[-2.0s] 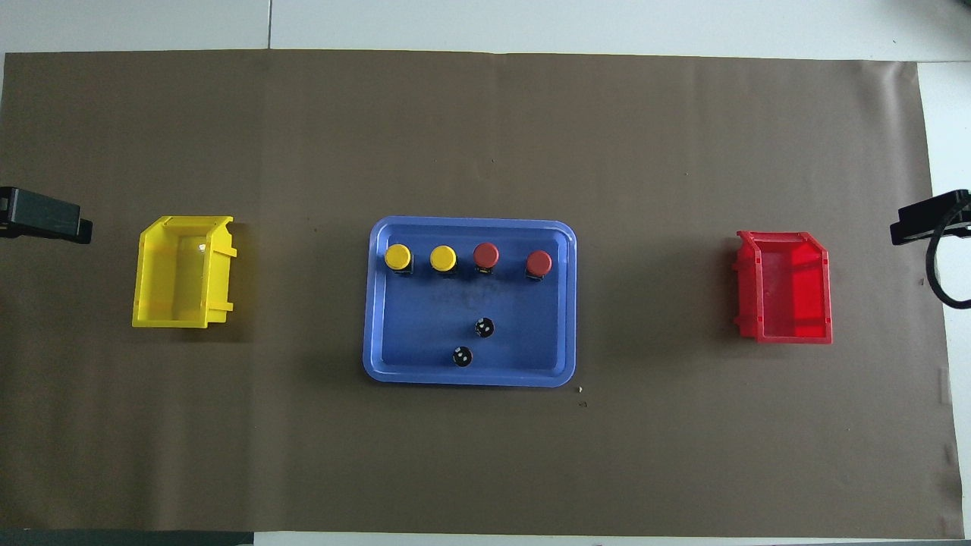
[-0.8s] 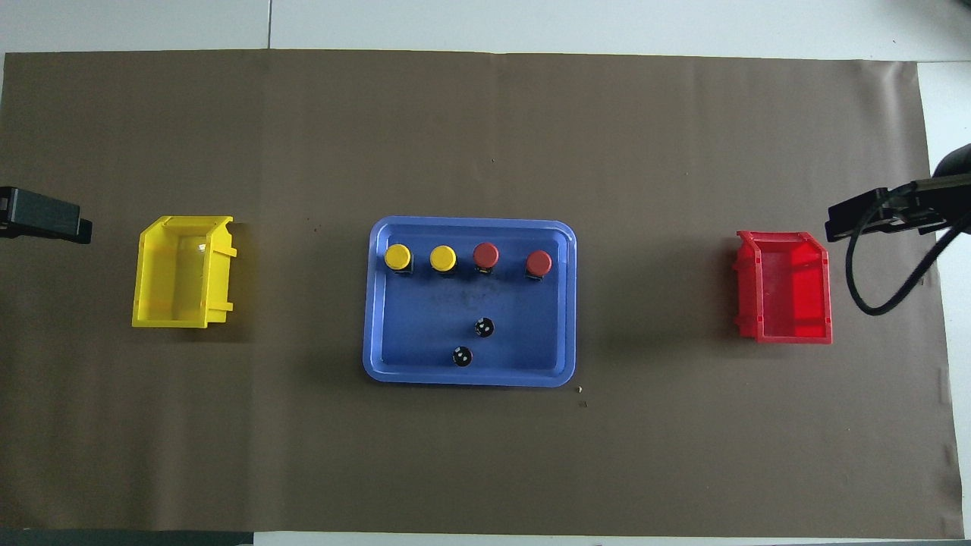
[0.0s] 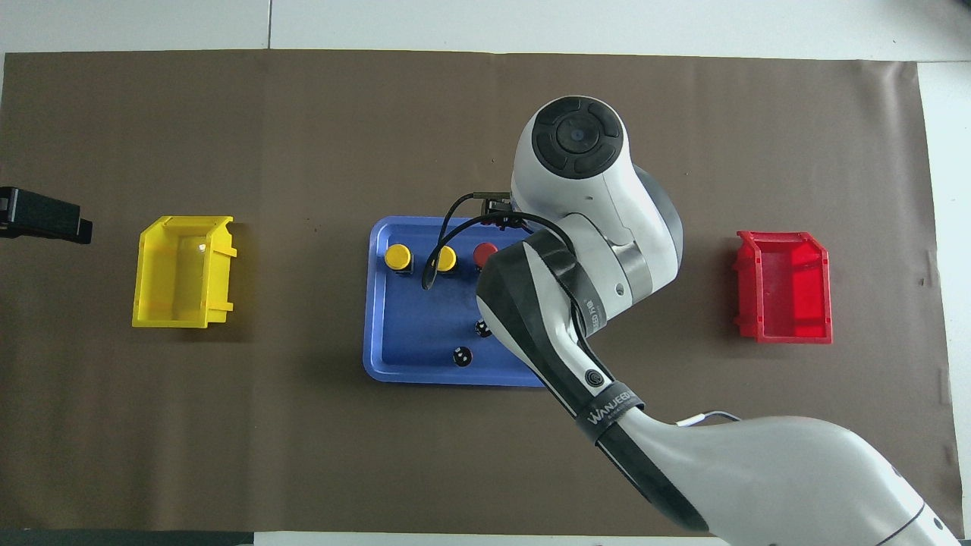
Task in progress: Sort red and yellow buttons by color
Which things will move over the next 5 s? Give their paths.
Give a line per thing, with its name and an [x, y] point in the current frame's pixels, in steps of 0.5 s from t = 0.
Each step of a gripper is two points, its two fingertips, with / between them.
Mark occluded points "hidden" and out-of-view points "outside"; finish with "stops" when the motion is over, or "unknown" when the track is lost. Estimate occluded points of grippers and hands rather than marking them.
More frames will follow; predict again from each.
red push button: hidden [539, 264] [539, 264] hidden hidden [844, 284] [821, 291] [801, 292] [786, 299] [780, 306] [780, 306]
yellow push button: [398, 258] [398, 258] [398, 258] [398, 258] [398, 258] [398, 258] [398, 258] [392, 255] [303, 240] [182, 240] [146, 281]
robot's left gripper: [80, 231]/outside [69, 261]/outside [152, 223]/[64, 231] [296, 224]/[224, 231] [329, 216]/[260, 220] [403, 243]/[344, 243] [415, 248]/[359, 248] [407, 251]/[383, 251] [351, 226]/[321, 227] [130, 226]/[99, 225] [148, 270]/[120, 269]
robot's right gripper: [566, 226]/[506, 222] [573, 256]/[523, 252] [570, 259]/[524, 256] [556, 266]/[521, 265] [560, 262]/[535, 261] [803, 254]/[771, 257] [852, 291]/[824, 295] [816, 290]/[790, 295] [814, 293]/[780, 298] [800, 242]/[734, 251] [603, 227]/[538, 220]

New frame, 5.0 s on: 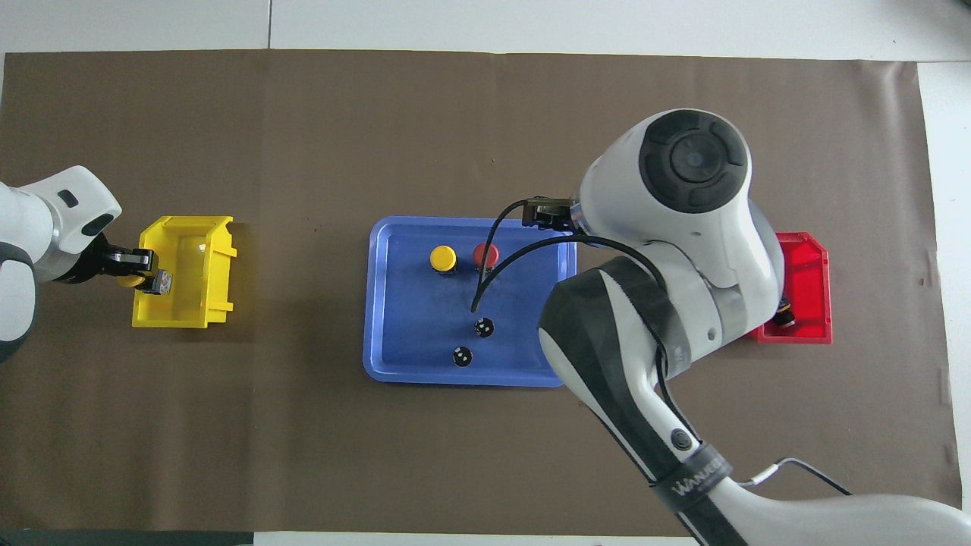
red push button: [485, 256] [485, 256] hidden hidden hidden [719, 247] [808, 268] [805, 274] [790, 270] [783, 256] [781, 249]
yellow push button: [146, 281] [165, 290] [175, 298] [176, 299] [176, 299] hidden [176, 299] stops
yellow push button: [443, 259] [443, 259] [443, 259] [443, 259] [443, 259] [443, 259] hidden hidden hidden [358, 228] [232, 222]
robot's left gripper: [147, 269]/[120, 268] [173, 283]/[146, 282] [193, 289]/[149, 287] [132, 253]/[64, 251] [114, 220]/[32, 215] [330, 221]/[264, 221] [460, 254]/[403, 255] [460, 253]/[408, 255] [456, 256]/[426, 258] [438, 248]/[413, 250] [202, 200]/[171, 200]
robot's right gripper: [609, 227]/[544, 220] [532, 234]/[473, 227] [521, 244]/[471, 239] [506, 256]/[463, 253] [505, 253]/[481, 251] [677, 229]/[648, 229] [845, 261]/[817, 267] [829, 270]/[803, 277] [816, 261]/[790, 267] [832, 256]/[781, 269] [866, 244]/[796, 257]

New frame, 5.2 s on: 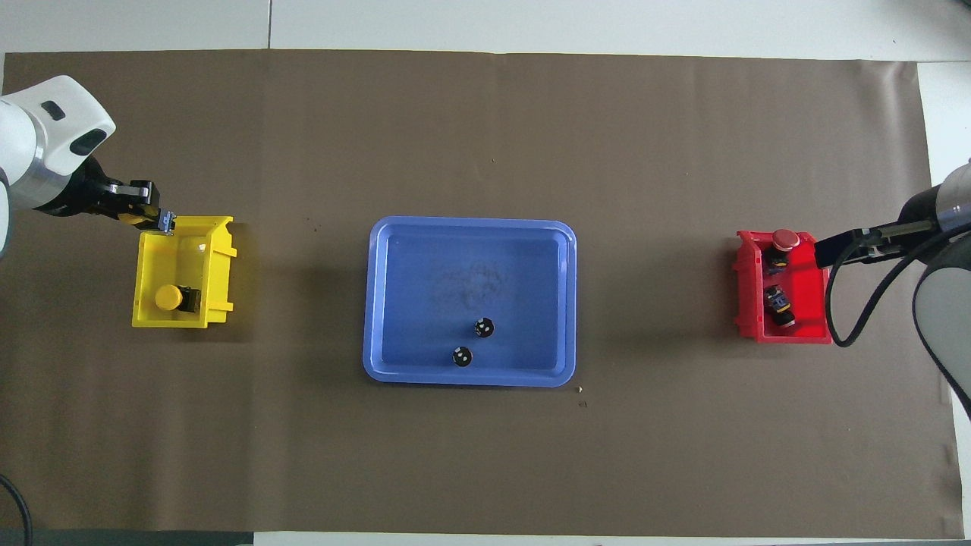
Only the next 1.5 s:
yellow push button: [149, 218] [174, 248] [183, 253] [184, 253]
robot's left gripper: [150, 211]/[120, 211] [167, 245]/[140, 244] [190, 254]/[164, 252] [178, 235]/[140, 233]
robot's right gripper: [899, 248]/[822, 258] outside/[909, 255] outside/[922, 253] outside/[916, 249]

